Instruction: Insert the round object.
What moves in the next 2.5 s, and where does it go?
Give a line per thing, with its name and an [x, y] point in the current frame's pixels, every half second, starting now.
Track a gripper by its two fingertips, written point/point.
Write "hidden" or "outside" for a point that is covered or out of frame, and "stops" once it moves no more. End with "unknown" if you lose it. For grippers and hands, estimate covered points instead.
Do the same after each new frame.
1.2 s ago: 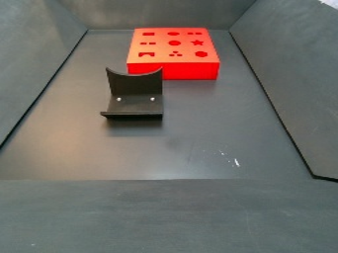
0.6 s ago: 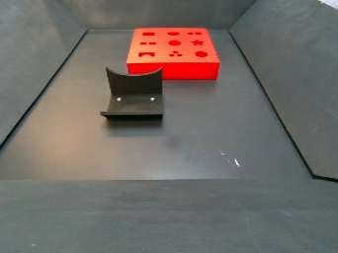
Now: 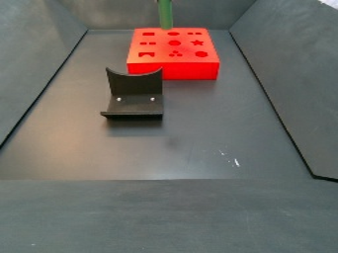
green cylinder peg: [165, 10] [172, 15] [175, 20] [174, 23] [175, 24] [177, 31]
gripper: [157, 2]/[172, 1] [164, 9]/[179, 9] [168, 15]/[183, 15] [167, 19]/[183, 19] [167, 19]/[184, 19] [169, 27]/[184, 27]

